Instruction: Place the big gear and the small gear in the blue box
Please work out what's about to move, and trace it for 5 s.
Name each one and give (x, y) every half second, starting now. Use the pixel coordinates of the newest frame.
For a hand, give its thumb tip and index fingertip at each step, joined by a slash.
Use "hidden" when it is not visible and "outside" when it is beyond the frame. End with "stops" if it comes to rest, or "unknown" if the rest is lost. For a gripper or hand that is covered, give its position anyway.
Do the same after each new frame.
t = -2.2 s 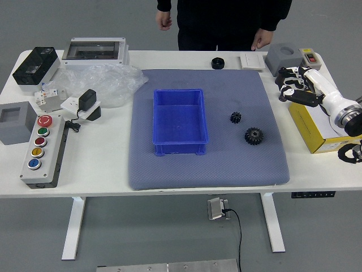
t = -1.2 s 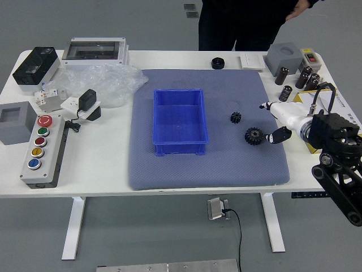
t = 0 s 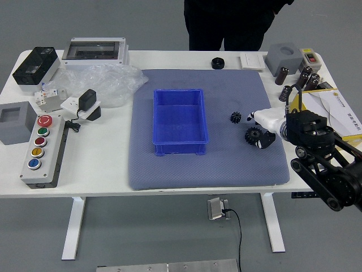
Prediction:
big black gear: (254, 136) (254, 136) (254, 136) (253, 135) (254, 124) (243, 102) (213, 91) (189, 96) (179, 123) (179, 133) (180, 135)
white and black robot hand: (257, 144)/(248, 120) (257, 145)/(248, 123) (257, 145)/(250, 125) (256, 144)/(251, 126) (255, 133)/(252, 115) (245, 113)/(242, 92) (216, 103)/(212, 80) (192, 108)/(188, 85) (180, 111)/(179, 89) (197, 105)/(200, 82) (218, 106)/(222, 86)

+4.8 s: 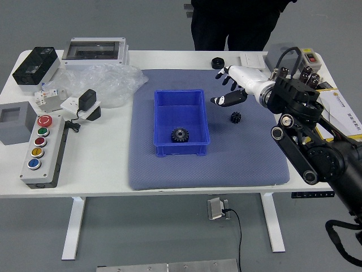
small black gear: (236, 117) (236, 117) (236, 117) (236, 117) (236, 117) (236, 117) (236, 117) (238, 113) (240, 109) (236, 90) (199, 83)
white and black robot hand: (212, 100)/(216, 78) (228, 115)/(232, 99) (227, 116)/(229, 103) (230, 117)/(231, 106) (234, 121)/(234, 110) (235, 122)/(234, 112) (236, 121)/(234, 112) (239, 117)/(237, 107) (241, 113)/(240, 102) (237, 95)/(236, 83) (202, 89)/(199, 75)

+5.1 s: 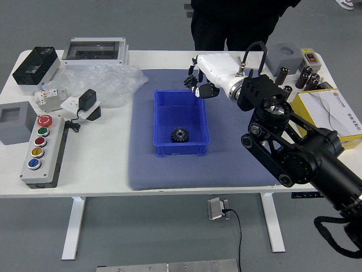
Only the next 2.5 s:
small black gear: (191, 82) (177, 102) (170, 122) (165, 122) stops
white and black robot hand: (193, 89)/(189, 75) (182, 100)/(180, 83) (177, 107)/(179, 86) (207, 89)/(214, 69) (240, 78)/(243, 59) (259, 76)/(255, 56)

